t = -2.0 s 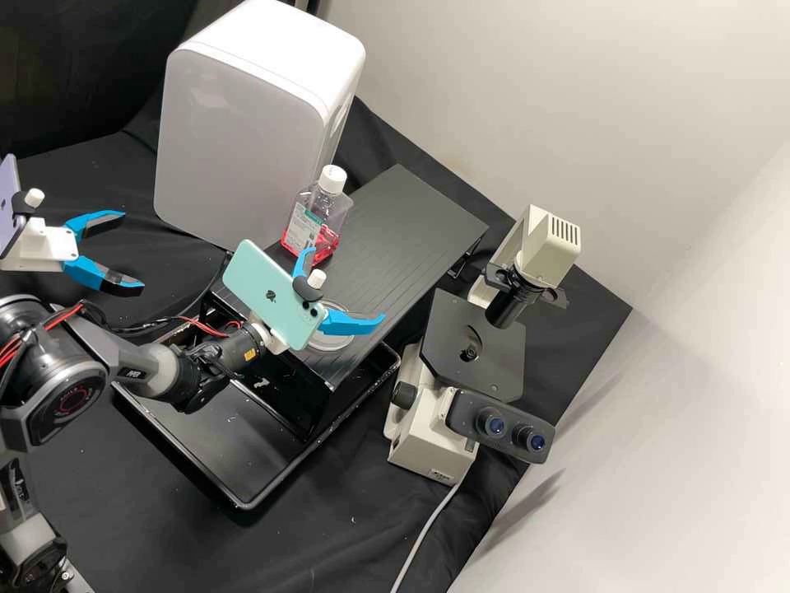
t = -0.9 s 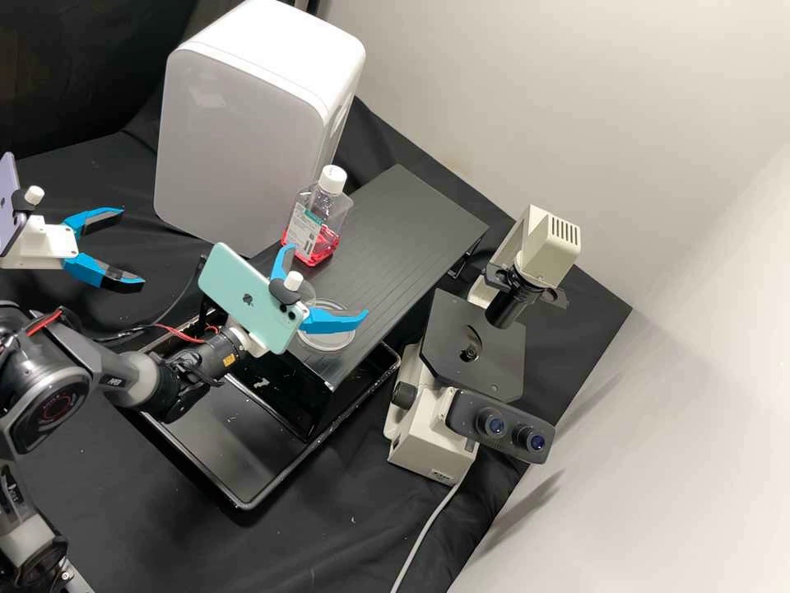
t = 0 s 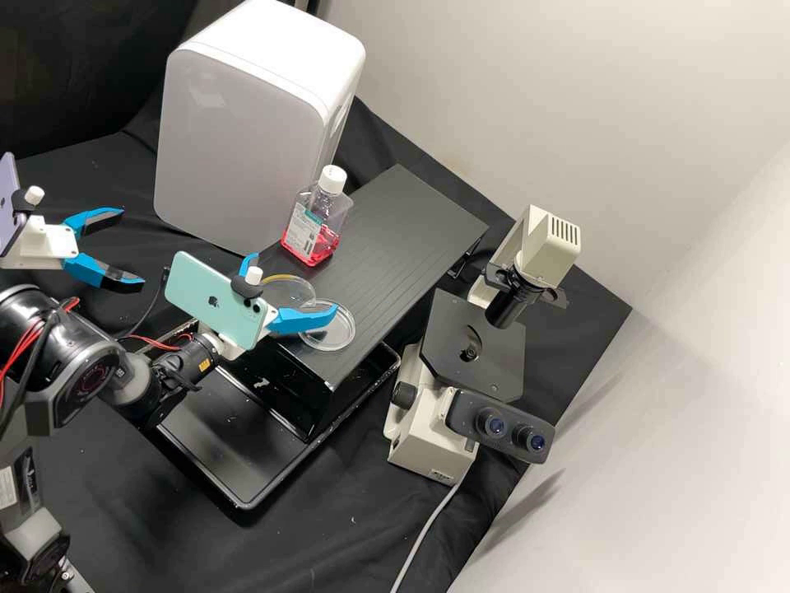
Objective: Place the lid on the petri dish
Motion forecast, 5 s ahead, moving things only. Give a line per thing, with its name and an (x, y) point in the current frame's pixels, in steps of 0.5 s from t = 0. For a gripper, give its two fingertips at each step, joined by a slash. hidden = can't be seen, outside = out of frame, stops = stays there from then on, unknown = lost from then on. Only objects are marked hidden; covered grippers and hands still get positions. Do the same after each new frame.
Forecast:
right gripper: (258, 255)/(338, 306) (258, 255)/(338, 306) (259, 255)/(336, 303) (272, 257)/(333, 298) (276, 258)/(330, 296) (271, 258)/(338, 307) (269, 256)/(345, 310) (256, 251)/(335, 299) stops

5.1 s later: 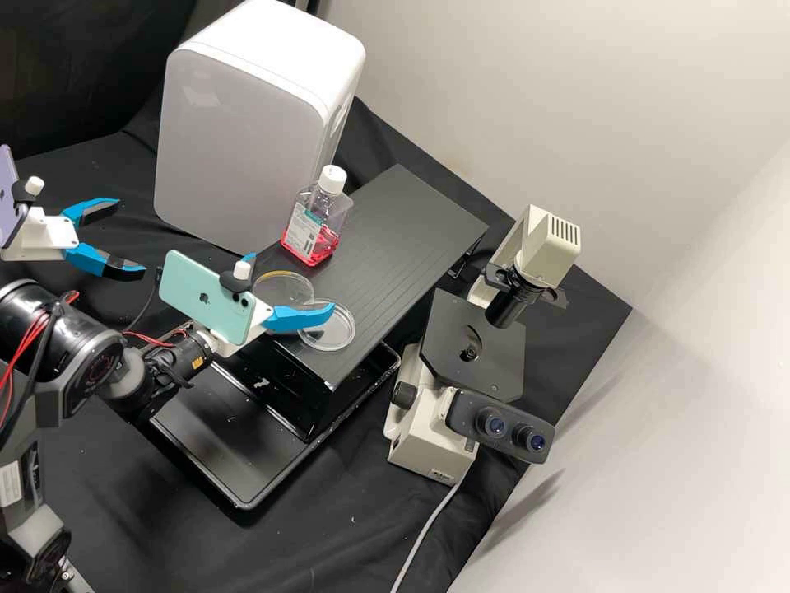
clear petri dish lid with yellow mark: (283, 298) (283, 298) (283, 298) (284, 298) (285, 298) (286, 298) (294, 306) (304, 315) (322, 322) stops
right gripper: (255, 255)/(334, 303) (255, 254)/(336, 302) (255, 253)/(337, 302) (259, 253)/(334, 297) (263, 254)/(332, 295) (265, 255)/(331, 293) (276, 263)/(340, 306) (289, 274)/(351, 321) (308, 282)/(365, 338) (311, 284)/(368, 341) (317, 283)/(371, 344)

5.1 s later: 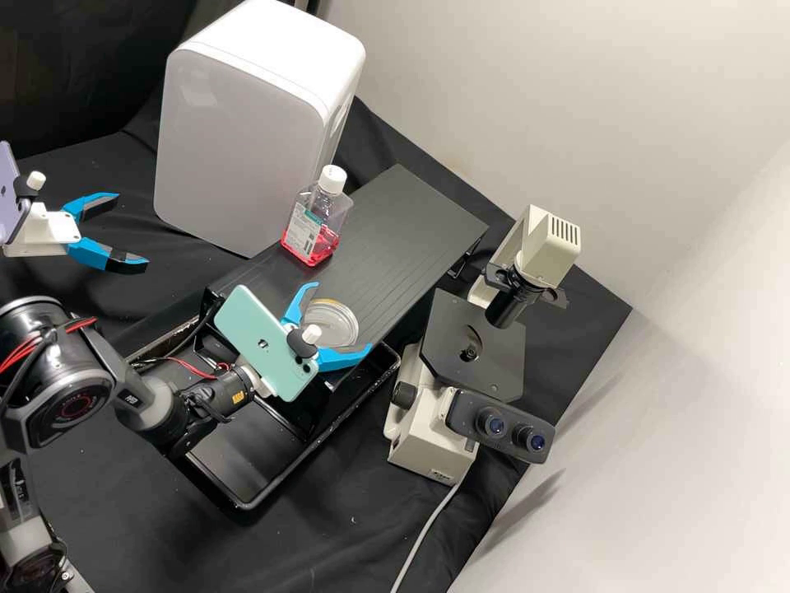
clear petri dish lid with yellow mark: (327, 324) (328, 322) (327, 320) (327, 320) (327, 320) (327, 320) (330, 321) (340, 325) (346, 328) (351, 331) (358, 335)
clear petri dish base: (327, 326) (327, 326) (327, 326) (327, 326) (327, 326) (327, 326) (330, 326) (340, 330) (345, 333) (350, 336) (358, 341)
right gripper: (318, 283)/(372, 345) (316, 282)/(372, 344) (311, 281)/(371, 344) (302, 279)/(370, 345) (301, 283)/(370, 350) (303, 295)/(370, 370) (307, 295)/(374, 371) (318, 296)/(382, 374) (325, 299)/(383, 373) (333, 302)/(384, 372) (339, 308)/(382, 369)

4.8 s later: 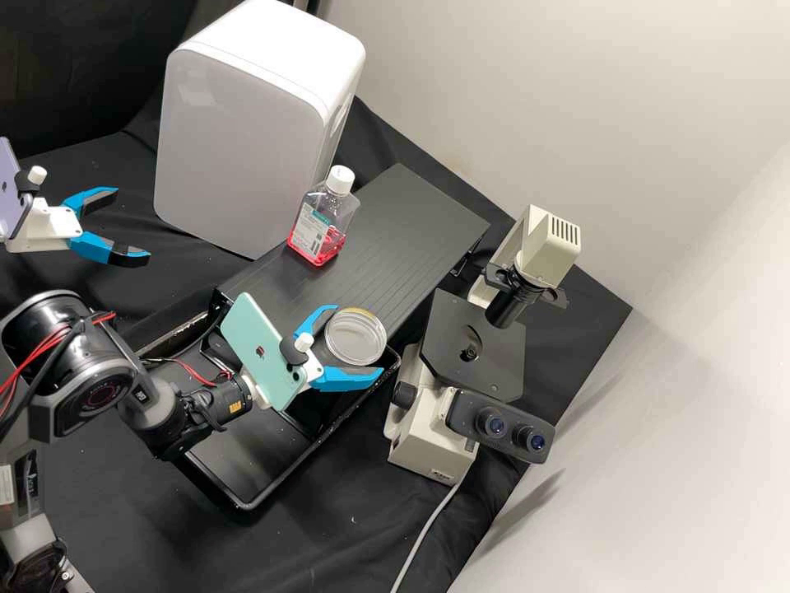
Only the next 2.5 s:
clear petri dish lid with yellow mark: (355, 334) (363, 338) (364, 340) (354, 332) (337, 318) (310, 297)
clear petri dish base: (355, 340) (363, 344) (364, 345) (353, 336) (336, 324) (310, 303)
right gripper: (337, 306)/(383, 369) (344, 312)/(381, 367) (347, 314)/(381, 366) (336, 306)/(372, 358) (319, 295)/(357, 344) (290, 276)/(334, 317)

